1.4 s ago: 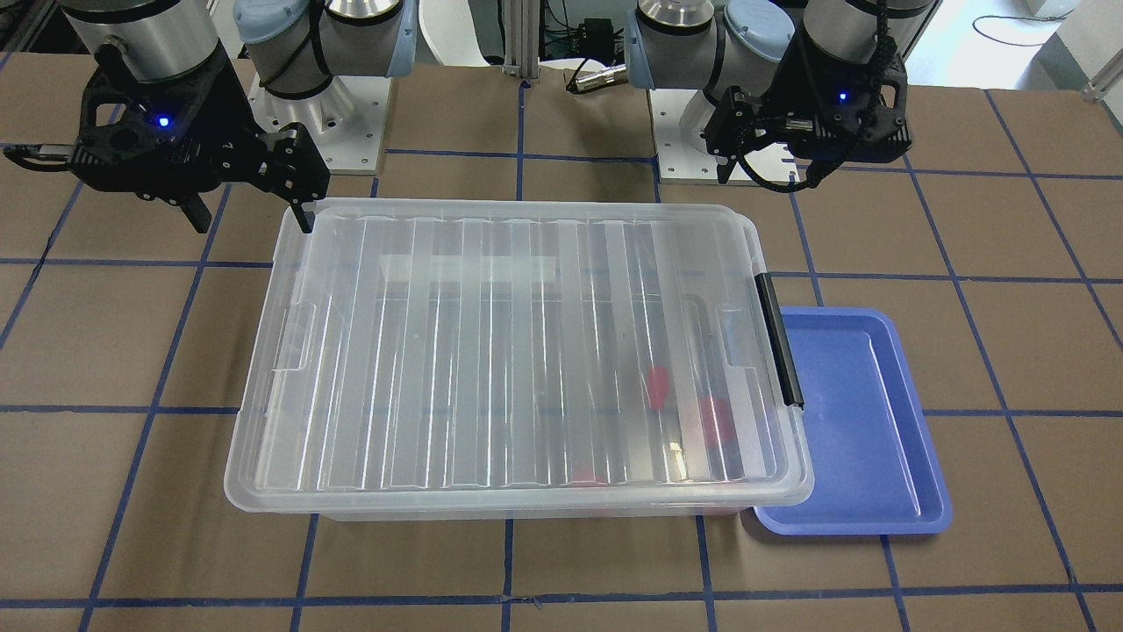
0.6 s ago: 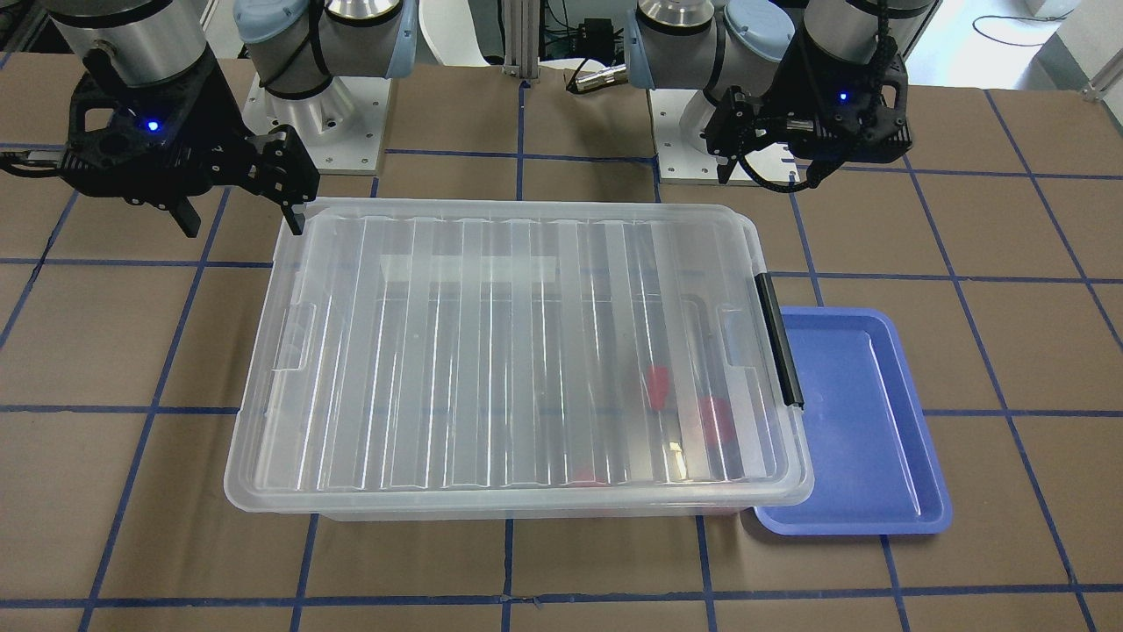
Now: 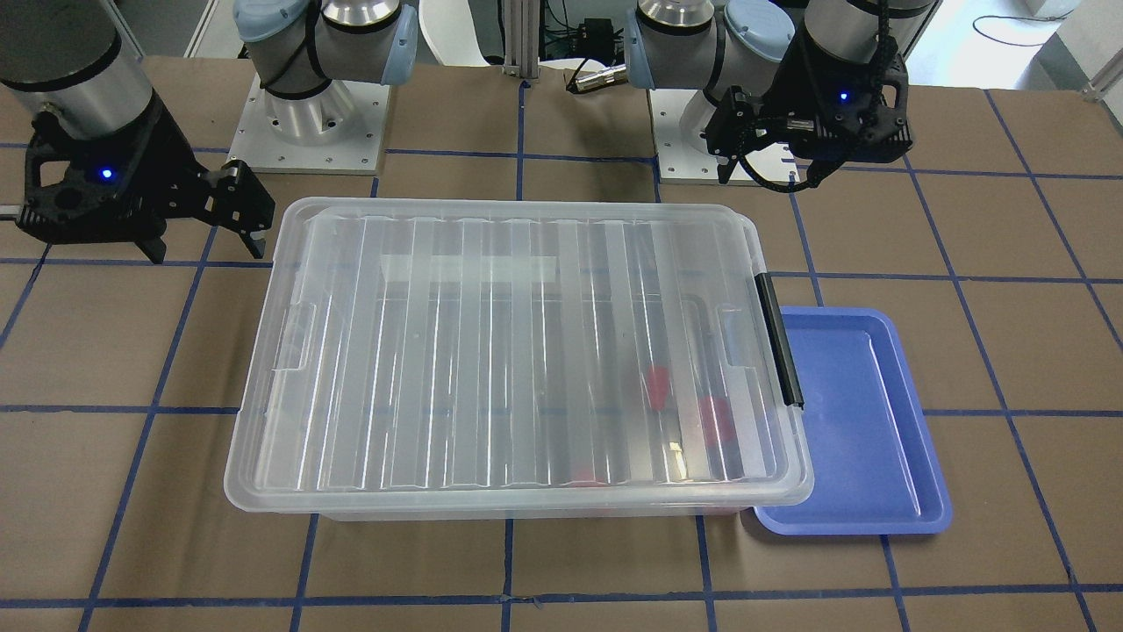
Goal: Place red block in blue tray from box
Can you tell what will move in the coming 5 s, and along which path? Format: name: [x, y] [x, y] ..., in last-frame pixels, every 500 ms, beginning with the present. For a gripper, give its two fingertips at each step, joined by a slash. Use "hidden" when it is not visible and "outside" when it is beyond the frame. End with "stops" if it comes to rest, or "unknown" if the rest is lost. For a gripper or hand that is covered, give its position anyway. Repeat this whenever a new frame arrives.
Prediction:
clear plastic box lid: [519, 349] [519, 349] [519, 349] [519, 349] [486, 348] [451, 347] [420, 345] [391, 342] [363, 340] [342, 338] [328, 337]
robot's left gripper: [806, 183]/[725, 179] [806, 183]/[725, 179] [806, 183]/[725, 179] [806, 183]/[725, 179] [806, 183]/[725, 179] [806, 183]/[725, 179] [806, 183]/[725, 179] [808, 194]/[726, 189] [813, 206]/[731, 203] [807, 228]/[727, 225] [784, 278]/[714, 276]
robot's right gripper: [258, 253]/[167, 257] [279, 319]/[197, 323] [285, 346]/[206, 350] [265, 352]/[185, 357] [223, 355]/[143, 360] [201, 352]/[119, 360] [180, 349]/[96, 359] [149, 347]/[66, 357] [112, 342]/[27, 351] [82, 337]/outside [81, 334]/outside

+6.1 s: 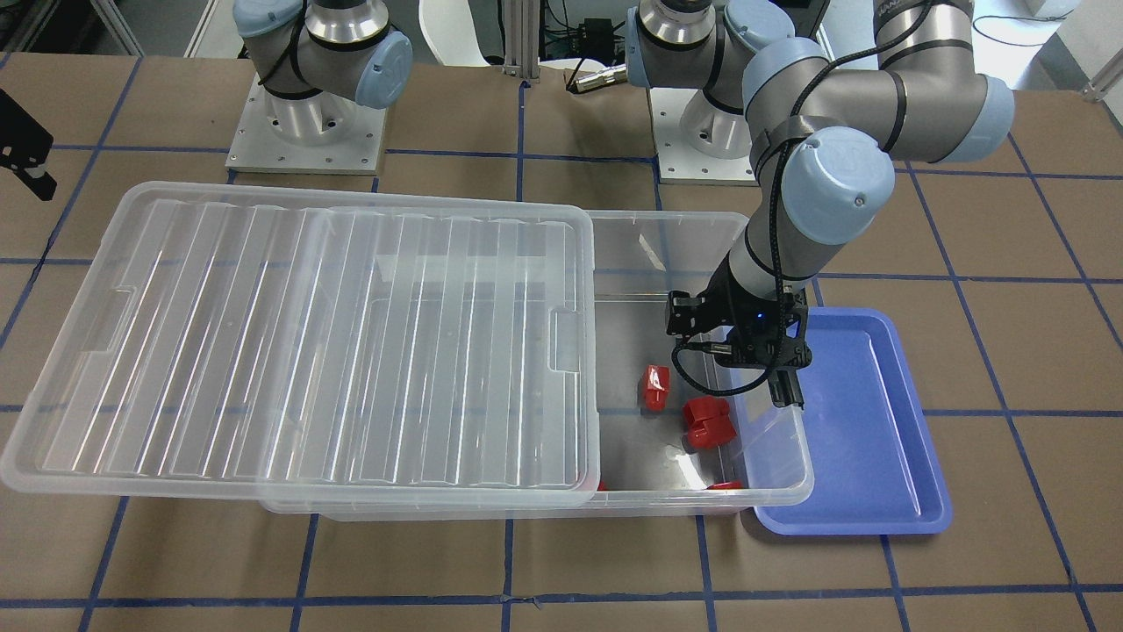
small red block: [656, 386] [656, 386] [656, 386] [656, 386] [656, 386] [656, 386] [664, 375] [675, 361] [713, 351] [819, 352] [880, 360]
robot's left gripper: [726, 342]/[680, 340] [703, 358]/[658, 355] [689, 373]/[645, 370] [681, 380]/[639, 377] [676, 380]/[635, 376] [674, 380]/[634, 377] [663, 381]/[641, 380] [673, 374]/[649, 371] [703, 336]/[676, 334] [813, 332]/[785, 331] [905, 347]/[878, 345]
robot's right gripper: [48, 196]/outside [169, 203]/[70, 202] [289, 228]/[192, 227] [299, 234]/[203, 233] [301, 235]/[205, 234] [301, 235]/[205, 235] [298, 237]/[201, 237] [294, 240]/[196, 241] [294, 240]/[197, 241] [283, 244]/[185, 246] [101, 259]/outside

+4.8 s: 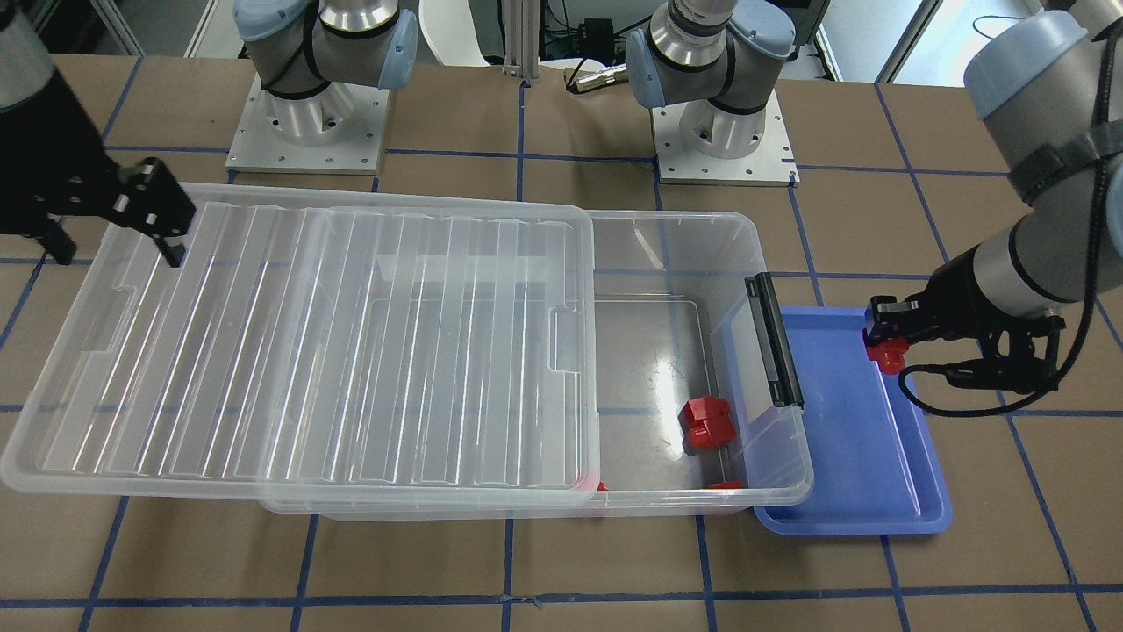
clear plastic box lid: [328, 337] [328, 337] [328, 337] [328, 337] [350, 340] [373, 342] [404, 345] [448, 348] [487, 349] [518, 349] [518, 349]
small red block: [886, 353] [869, 372] [851, 391] [834, 410] stops
robot's left gripper: [890, 340]/[863, 339] [897, 371]/[872, 369] [858, 394]/[835, 391] [841, 400]/[819, 397] [846, 400]/[812, 397] [891, 396]/[829, 389] [963, 334]/[886, 326] [945, 252]/[857, 246] [866, 216]/[777, 211] [822, 209]/[737, 201] [815, 202]/[731, 193]
robot's right gripper: [177, 259]/[75, 257] outside outside [38, 321]/outside [59, 326]/outside [92, 334]/[14, 338] [135, 343]/[57, 345] [201, 354]/[122, 353] [244, 361]/[165, 359] [241, 365]/[161, 364] [205, 328]/[113, 326]

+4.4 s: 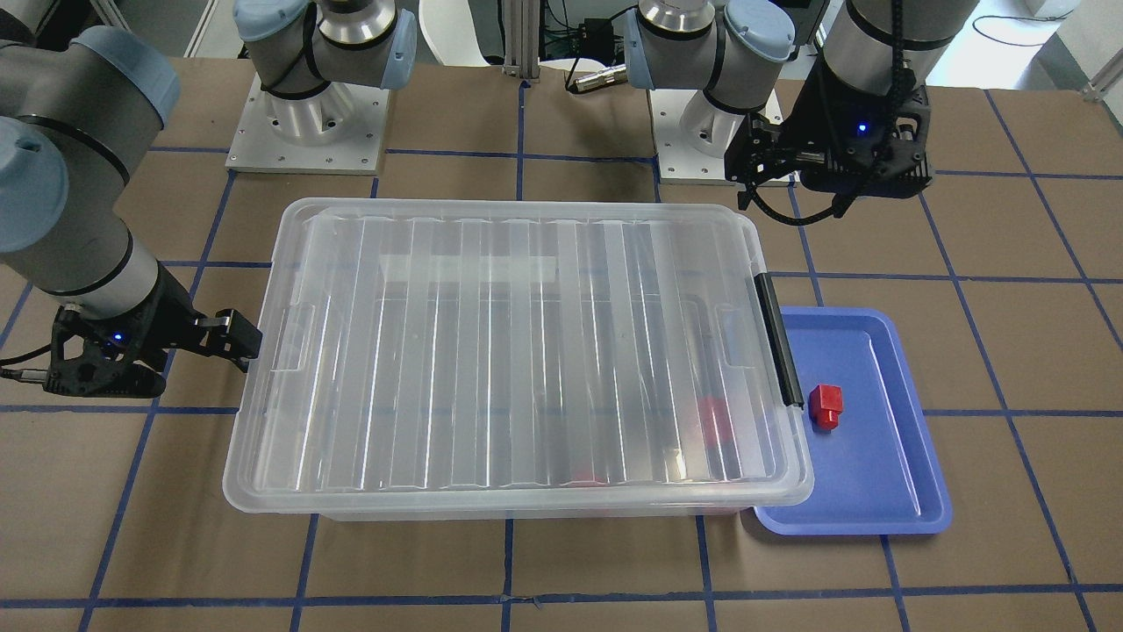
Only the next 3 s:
robot's right gripper: [245, 364]/[165, 363] [210, 349]/[120, 347] [227, 254]/[131, 252] [335, 235]/[241, 234] stops

